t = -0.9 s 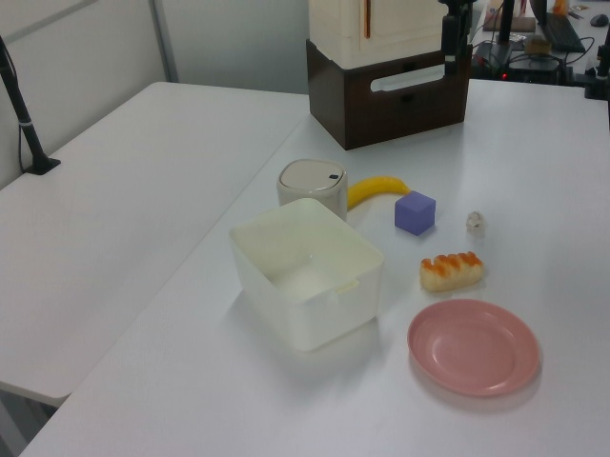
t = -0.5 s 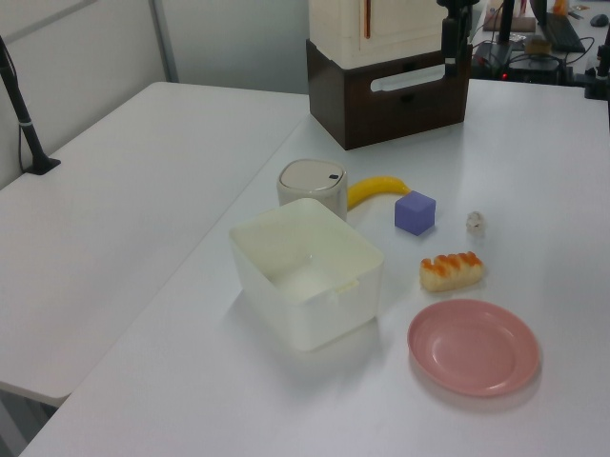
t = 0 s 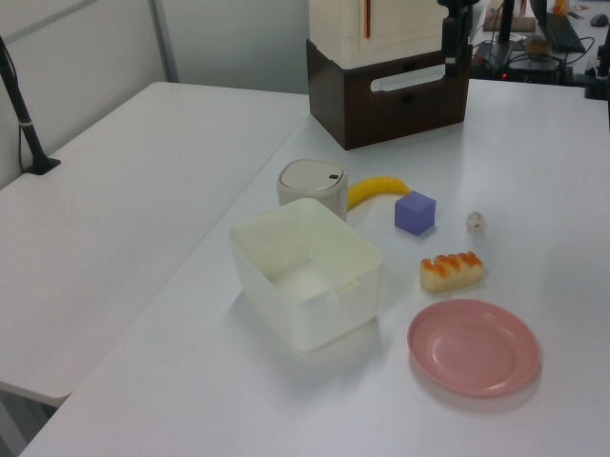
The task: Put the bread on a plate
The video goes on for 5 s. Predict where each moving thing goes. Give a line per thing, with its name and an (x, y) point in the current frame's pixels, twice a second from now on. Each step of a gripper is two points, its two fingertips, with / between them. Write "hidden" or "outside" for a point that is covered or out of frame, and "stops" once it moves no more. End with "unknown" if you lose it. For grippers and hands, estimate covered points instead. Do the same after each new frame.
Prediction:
bread with orange topping: (452, 272) (452, 272) (452, 272) (452, 272) (452, 272) (452, 272) (452, 272) (453, 273) (449, 272) (433, 266) (445, 308)
gripper: (461, 58)/(451, 75) (461, 59)/(452, 76) (461, 61)/(451, 78) (462, 64)/(452, 81) (456, 91)/(448, 109) (437, 158)/(447, 178) (434, 210)/(456, 232) (440, 259)/(463, 285) (442, 270)/(457, 288) (419, 253)/(429, 271) (435, 288)/(448, 313)

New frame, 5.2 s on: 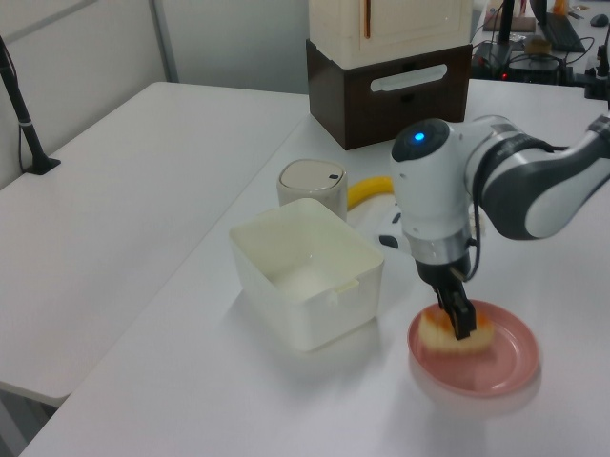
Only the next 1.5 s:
gripper: (444, 304)/(460, 332) (452, 313)/(475, 354) (428, 253)/(437, 289) (418, 146)/(408, 172)

